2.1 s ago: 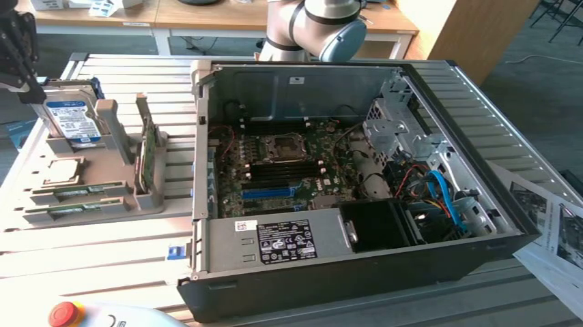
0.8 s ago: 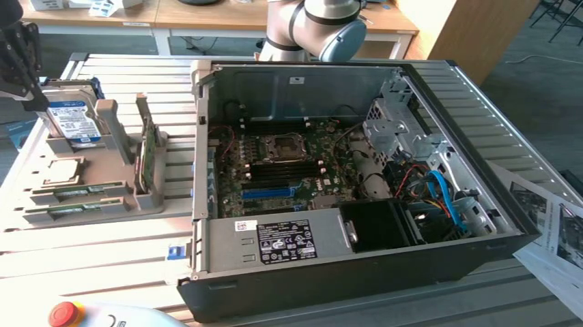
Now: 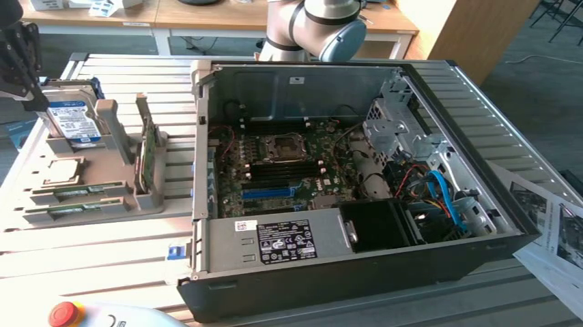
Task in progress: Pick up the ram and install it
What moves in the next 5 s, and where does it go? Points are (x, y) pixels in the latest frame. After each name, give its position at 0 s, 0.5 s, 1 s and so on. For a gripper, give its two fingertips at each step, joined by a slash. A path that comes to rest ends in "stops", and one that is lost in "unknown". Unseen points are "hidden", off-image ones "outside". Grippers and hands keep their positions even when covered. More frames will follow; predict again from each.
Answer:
gripper: (41, 109)/(41, 109) (41, 109)/(41, 110) (42, 108)/(40, 111) (43, 106)/(39, 113) (43, 107)/(39, 114) (45, 111)/(42, 119) (48, 115)/(44, 123) (47, 118)/(43, 125) (45, 123)/(41, 130) (45, 126)/(41, 133) (47, 131)/(44, 138)

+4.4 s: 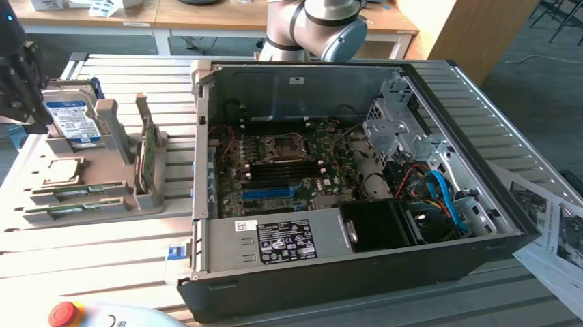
gripper: (45, 125)/(41, 132) (47, 130)/(43, 137) (49, 135)/(45, 142) (51, 140)/(48, 147) (54, 145)/(50, 152) (57, 149)/(53, 157) (59, 154)/(56, 161) (61, 158)/(58, 165) (64, 162)/(61, 169) (66, 165)/(63, 173) (67, 167)/(64, 175)

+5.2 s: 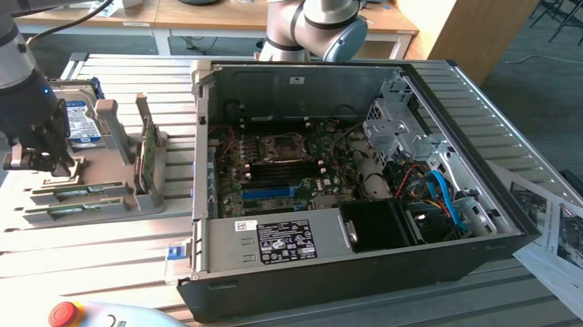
gripper: (67, 167)/(64, 175) (66, 170)/(63, 178) (65, 174)/(62, 182) (64, 176)/(61, 184) (64, 177)/(61, 185) (67, 178)/(63, 186) (71, 179)/(68, 187) (74, 180)/(72, 188) stops

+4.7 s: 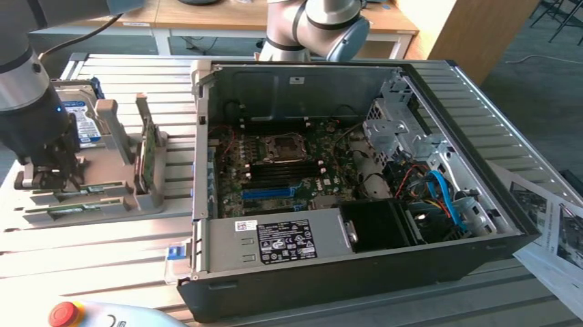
gripper: (76, 182)/(73, 190) (77, 184)/(74, 192) (78, 186)/(75, 194) (78, 186)/(75, 194) (78, 186)/(76, 194) (79, 188)/(77, 196) (80, 190)/(78, 198) (81, 192)/(79, 200) stops

